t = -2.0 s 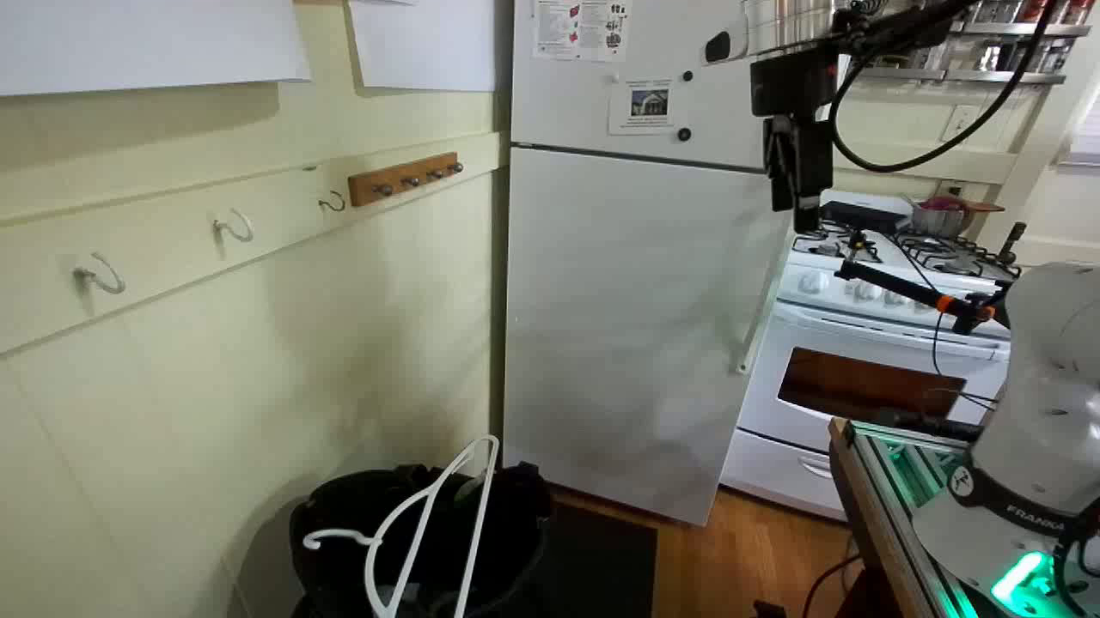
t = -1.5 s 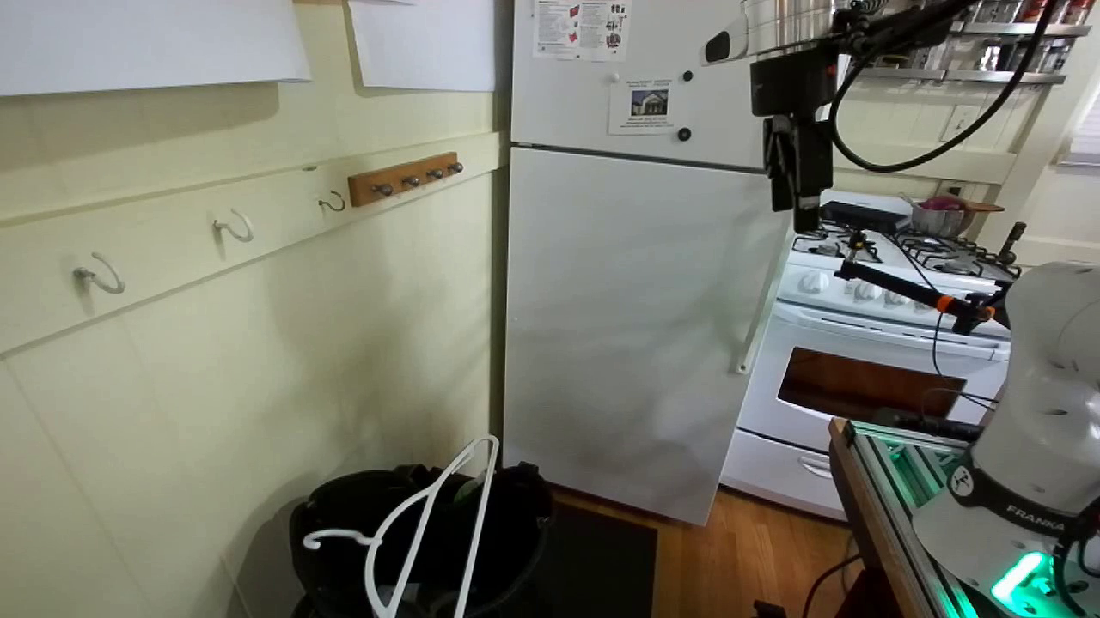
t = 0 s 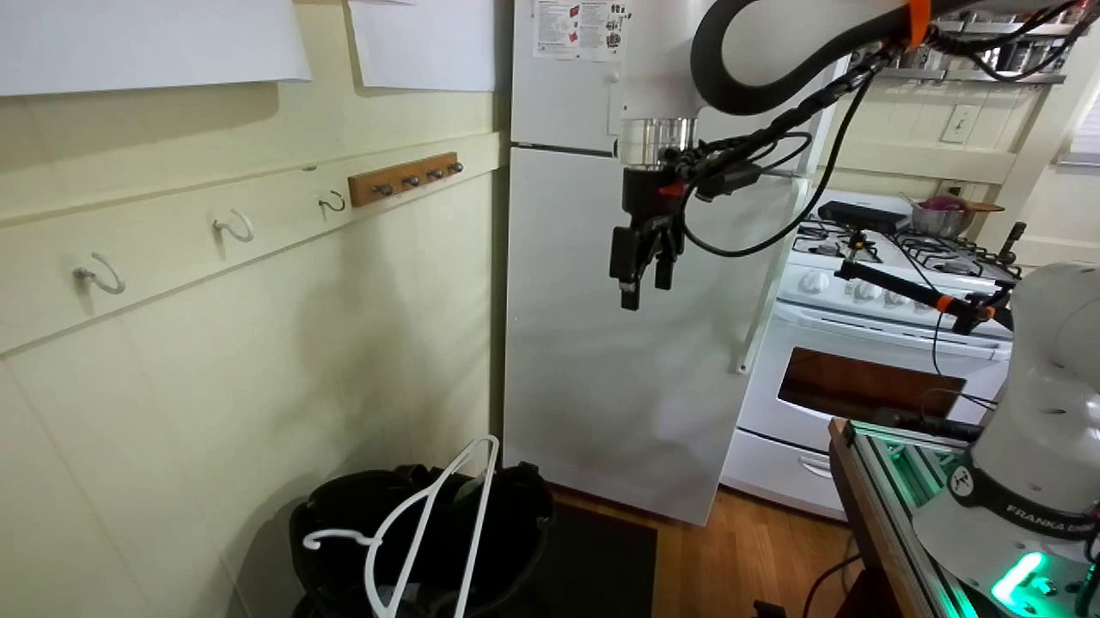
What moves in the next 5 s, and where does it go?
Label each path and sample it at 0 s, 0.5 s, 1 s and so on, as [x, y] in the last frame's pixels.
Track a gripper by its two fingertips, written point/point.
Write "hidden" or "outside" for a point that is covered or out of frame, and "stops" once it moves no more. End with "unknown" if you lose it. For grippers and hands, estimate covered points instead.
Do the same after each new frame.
gripper: [662, 288]/[632, 308] [651, 313]/[617, 332] [645, 319]/[606, 337] [580, 350]/[536, 357] [550, 391]/[503, 399] [528, 416]/[480, 425] [525, 419]/[478, 427] [518, 426]/[469, 432] [508, 428]/[460, 435] [508, 426]/[461, 440] [506, 432]/[460, 451]

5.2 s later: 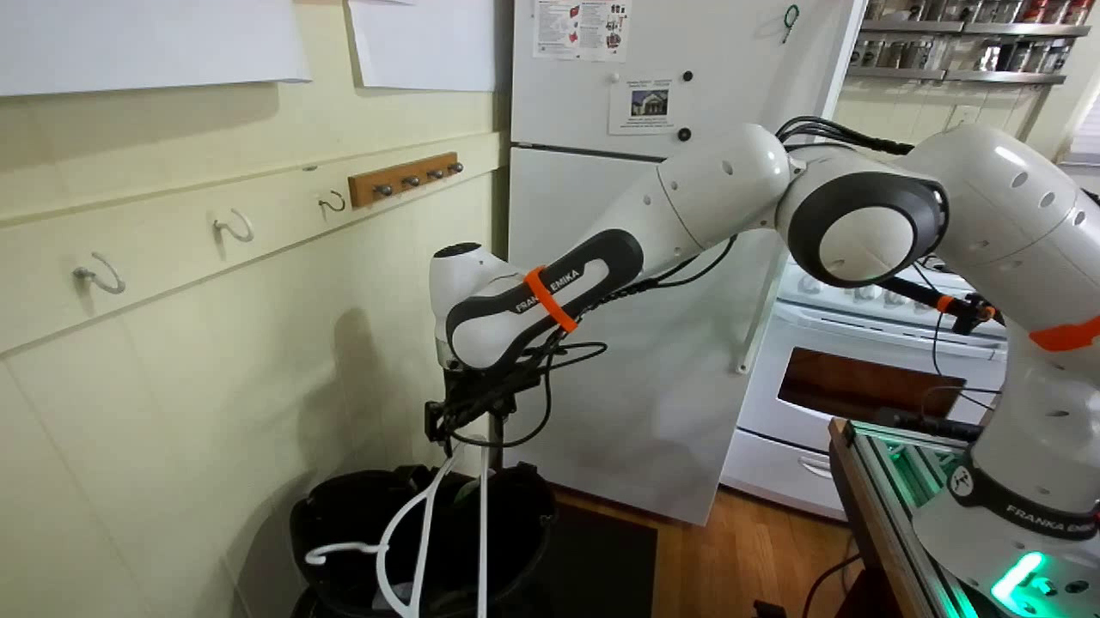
white plastic hanger: [424, 546] [435, 548] [435, 548] [435, 548] [441, 548] [459, 546] [466, 546] stops
gripper: [499, 433]/[453, 452] [486, 433]/[440, 451] [482, 432]/[434, 451] [488, 435]/[441, 457] [482, 438]/[436, 461] [473, 451]/[425, 474] [466, 456]/[430, 473] [470, 449]/[423, 472] [467, 456]/[418, 478] [461, 453]/[411, 473] [456, 451]/[405, 470]

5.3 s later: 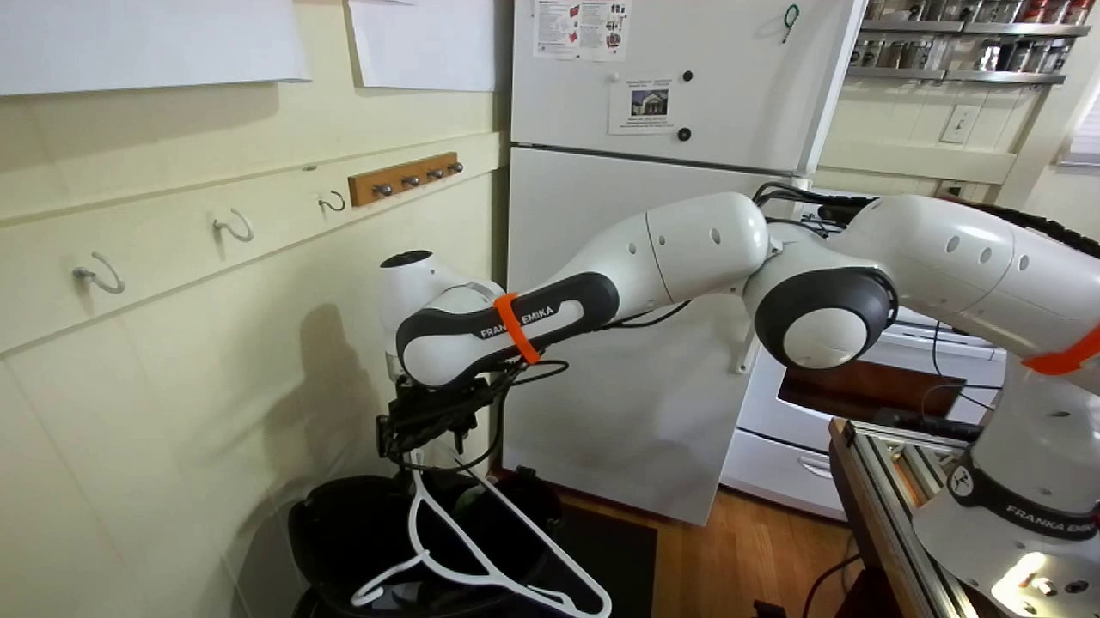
white plastic hanger: [473, 546] [473, 546] [473, 546] [475, 545] [476, 544] [481, 538] [491, 511] [459, 506] [418, 508] [360, 507] [352, 490]
gripper: [459, 448]/[408, 467] [456, 446]/[404, 464] [453, 450]/[400, 469] [445, 458]/[400, 474] [443, 455]/[391, 472] [432, 462]/[404, 471] [422, 461]/[410, 464] [387, 450]/[374, 450] [365, 432]/[352, 428] [345, 392]/[333, 384] [376, 351]/[368, 340]

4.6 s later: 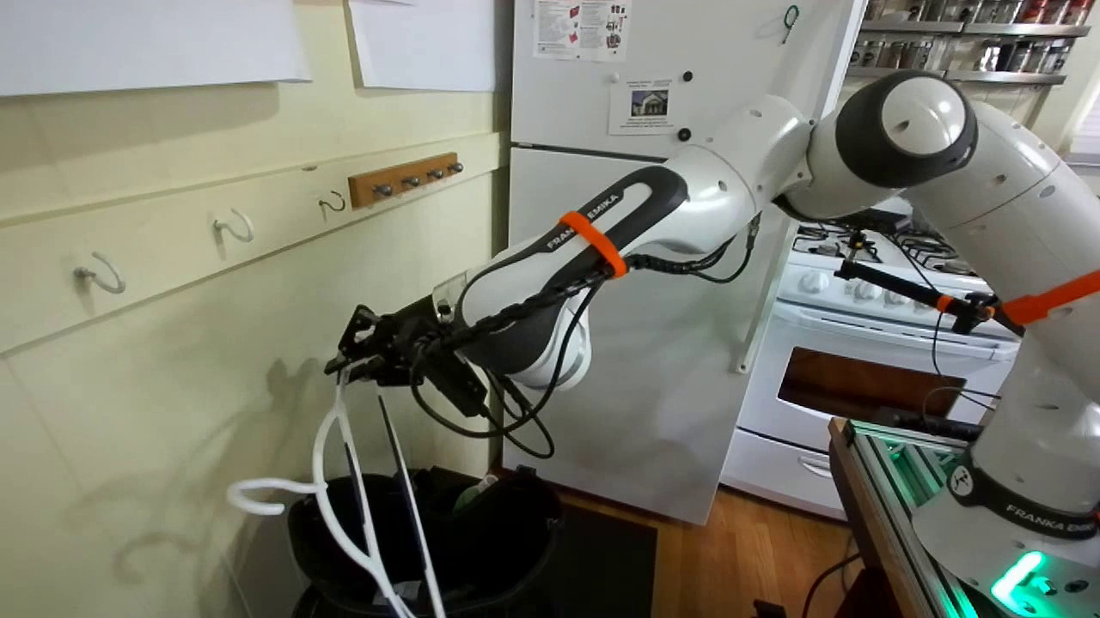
white plastic hanger: [349, 506] [352, 488] [351, 489] [351, 489] [340, 473] [327, 454] [313, 409] [296, 361] [273, 320] [261, 308] [251, 300]
gripper: [341, 381]/[329, 372] [381, 352]/[372, 342] [379, 354]/[370, 343] [379, 354]/[370, 343] [379, 353]/[370, 342] [360, 321]/[351, 310] [350, 278]/[344, 265] [355, 233]/[350, 219] [342, 184]/[339, 168] [332, 135]/[330, 118] [332, 170]/[328, 155]

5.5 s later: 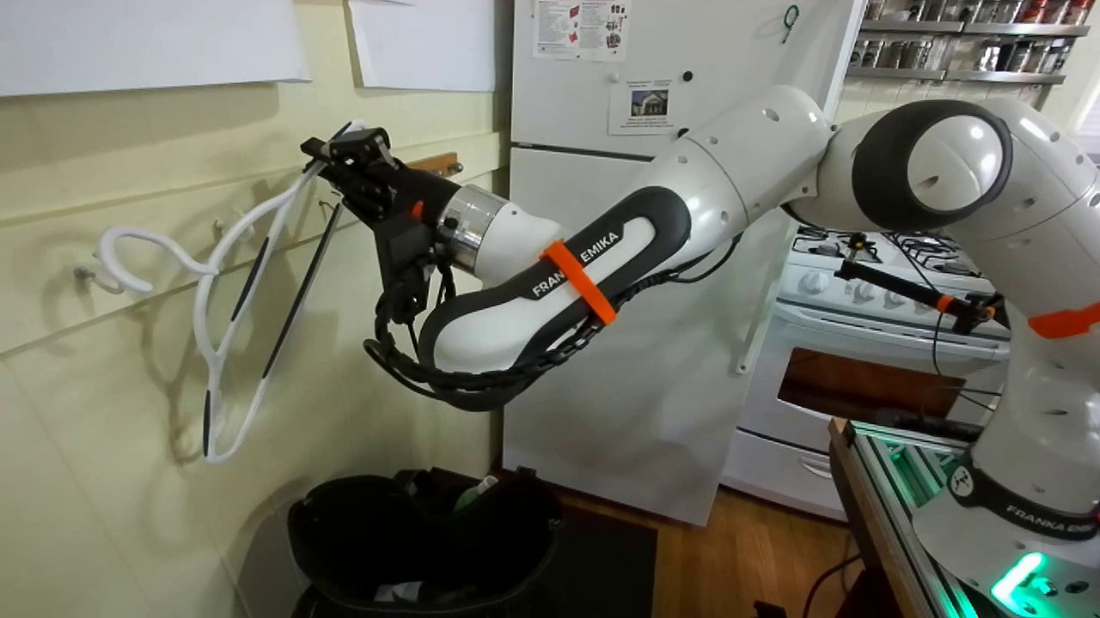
white plastic hanger: [241, 292] [236, 278] [231, 281] [233, 283] [237, 275] [242, 267] [243, 261] [245, 259] [257, 264] [252, 264] [247, 265]
gripper: [308, 160]/[304, 145] [303, 147]/[298, 132] [288, 149]/[282, 134] [274, 150]/[267, 135] [268, 145]/[261, 130] [278, 139]/[272, 124] [295, 127]/[290, 111] [305, 125]/[298, 109] [315, 137]/[306, 122] [310, 133]/[301, 118] [305, 137]/[295, 122]

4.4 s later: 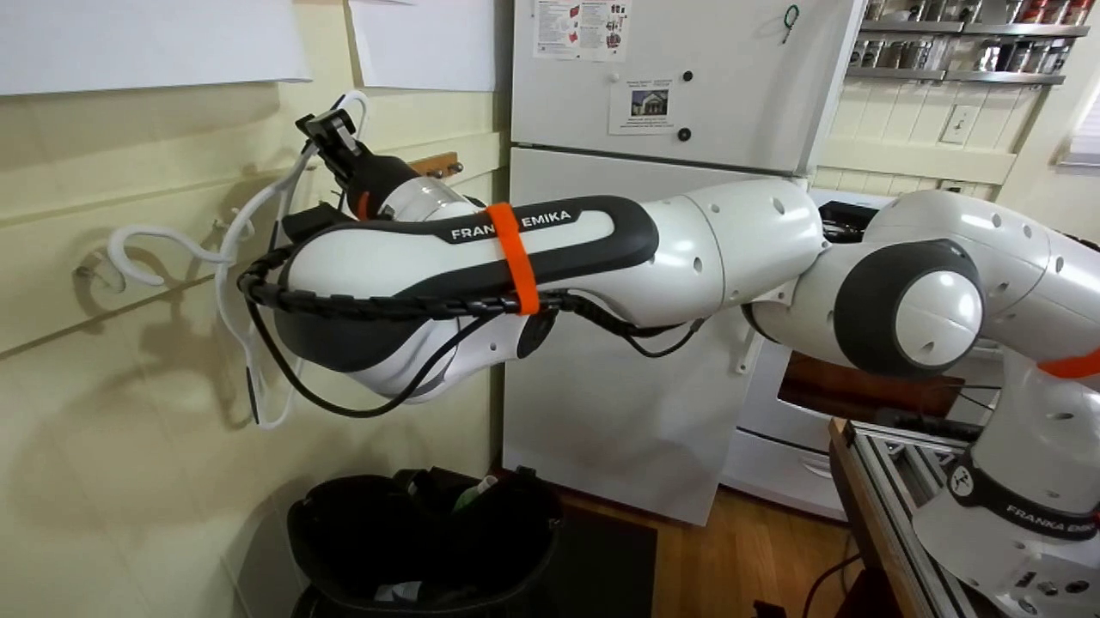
white plastic hanger: [253, 264] [249, 265] [240, 268] [234, 271] [236, 270] [252, 259] [267, 253] [279, 274] [272, 296] [260, 313] [249, 329]
gripper: [310, 134]/[302, 118] [306, 135]/[297, 120] [299, 133]/[290, 117] [297, 137]/[288, 121] [298, 136]/[289, 120] [325, 129]/[318, 113] [351, 138]/[347, 122] [363, 166]/[359, 151] [354, 185]/[349, 170] [345, 187]/[340, 171] [337, 207]/[331, 191]

